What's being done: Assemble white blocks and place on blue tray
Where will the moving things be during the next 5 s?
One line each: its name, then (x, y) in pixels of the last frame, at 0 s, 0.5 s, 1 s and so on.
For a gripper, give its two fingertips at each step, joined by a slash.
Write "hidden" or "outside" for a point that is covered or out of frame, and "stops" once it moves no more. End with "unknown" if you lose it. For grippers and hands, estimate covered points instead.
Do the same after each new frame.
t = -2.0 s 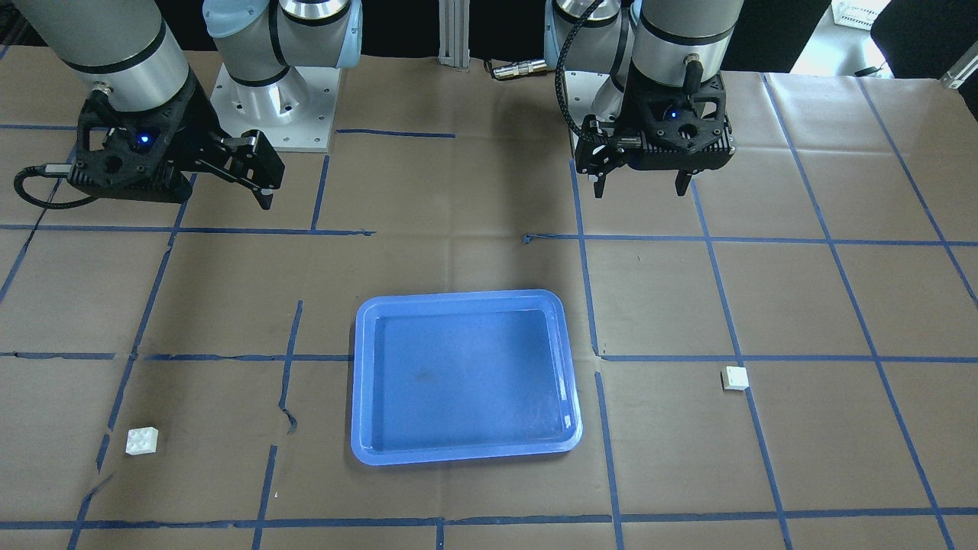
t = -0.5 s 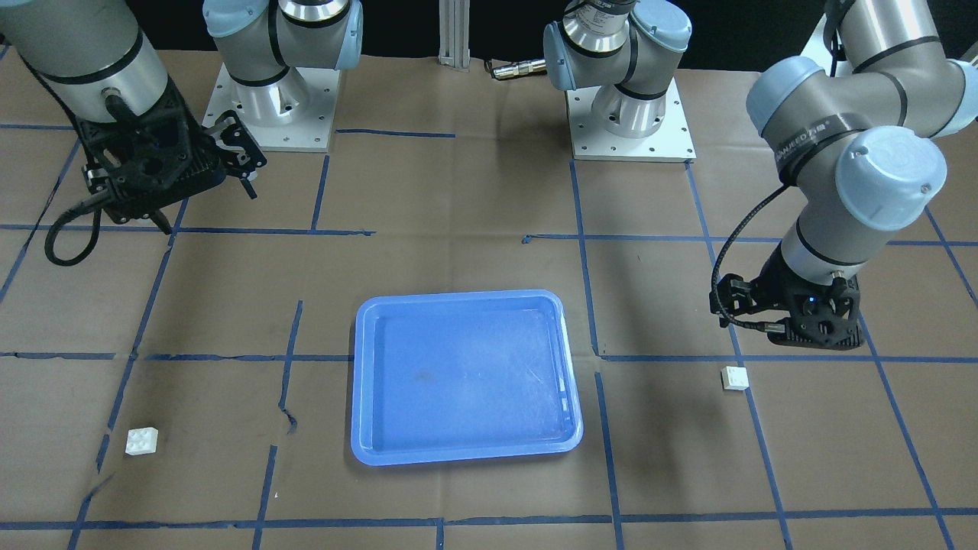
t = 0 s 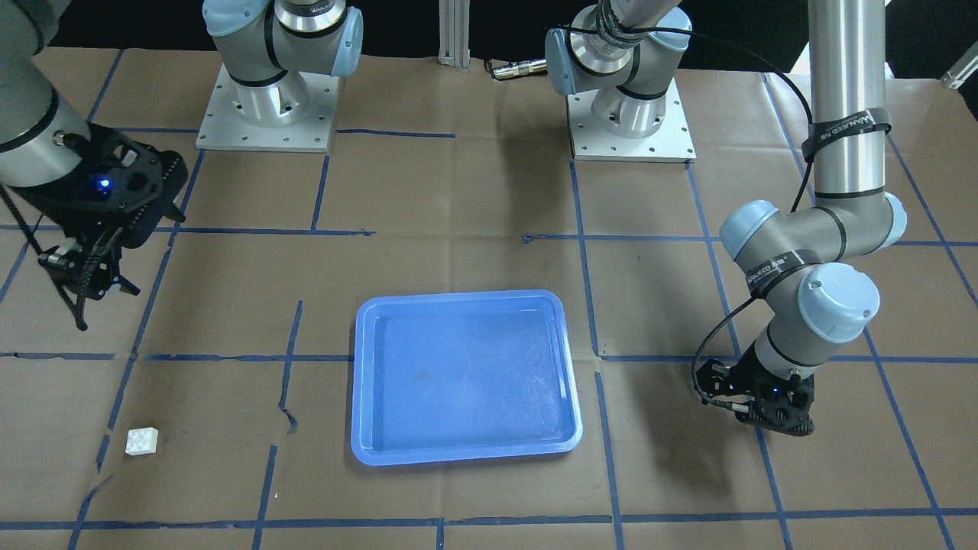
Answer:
small white block: hidden hidden (735, 377) (687, 388) (579, 372) (508, 357) (491, 357) (473, 356) stops
small white block: (142, 442) (142, 442) (142, 442) (142, 442) (142, 442) (142, 442) (142, 442) (142, 442) (135, 442) (134, 438) (170, 407)
robot's left gripper: (761, 411)/(705, 397) (757, 394)/(705, 380) (747, 378)/(713, 371) (729, 384)/(708, 378) (582, 383)/(567, 367) (487, 353)/(481, 335) (475, 363)/(471, 344) (476, 372)/(469, 342) (502, 352)/(486, 303) (603, 225)/(558, 178) (668, 183)/(599, 160)
robot's right gripper: (180, 222)/(136, 286) (71, 307)/(44, 385) (47, 370)/(20, 450) (80, 419)/(61, 491) (133, 410)/(120, 472) (150, 409)/(139, 468) (152, 408)/(141, 467) (154, 417)/(147, 460) (147, 431)/(143, 454) (122, 426)/(116, 451) (149, 390)/(142, 416)

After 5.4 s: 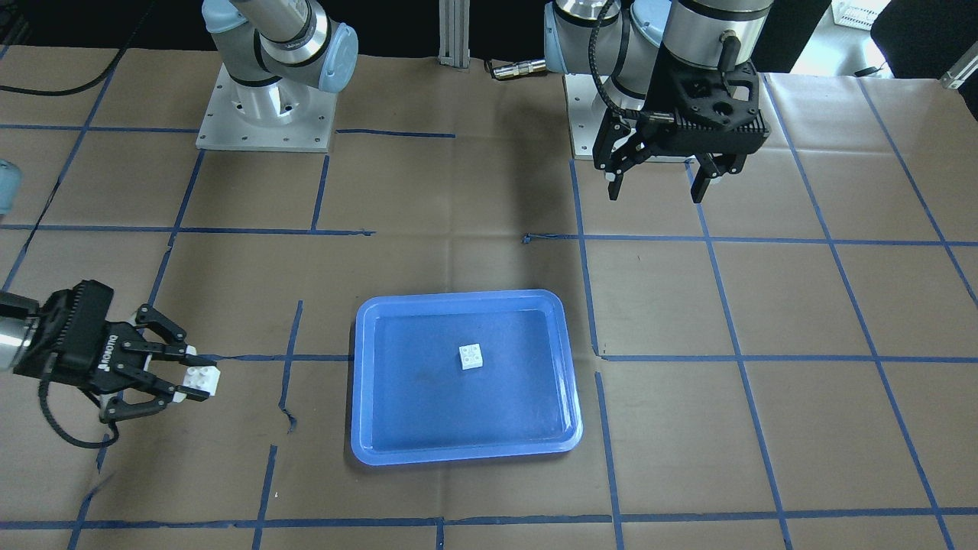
small white block: (202, 380) (290, 378) (378, 376) (444, 372) (451, 363) (457, 356) stops
robot's right gripper: (238, 369)/(232, 394) (363, 371)/(357, 394) (443, 363)/(438, 384) (452, 365)/(448, 385) (457, 353)/(455, 372) (465, 348)/(462, 367) stops

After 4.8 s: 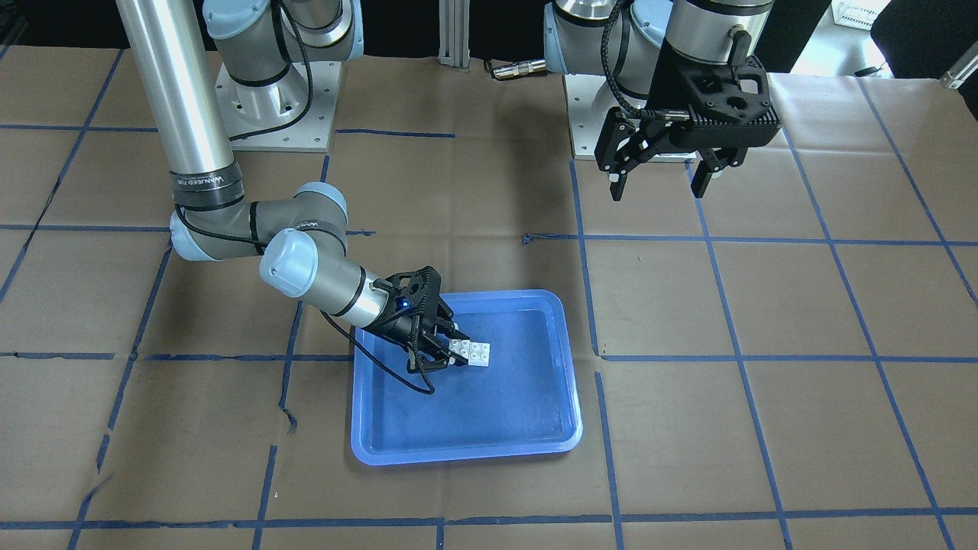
robot's right gripper: (466, 343)/(464, 361) (467, 343)/(465, 362) (467, 341)/(465, 363) (467, 337)/(464, 366) (468, 341)/(465, 369) (468, 345)/(465, 373) (468, 345)/(463, 377) (453, 344)/(432, 398) (388, 326)/(346, 381) (297, 265)/(231, 307) (252, 193)/(170, 201)

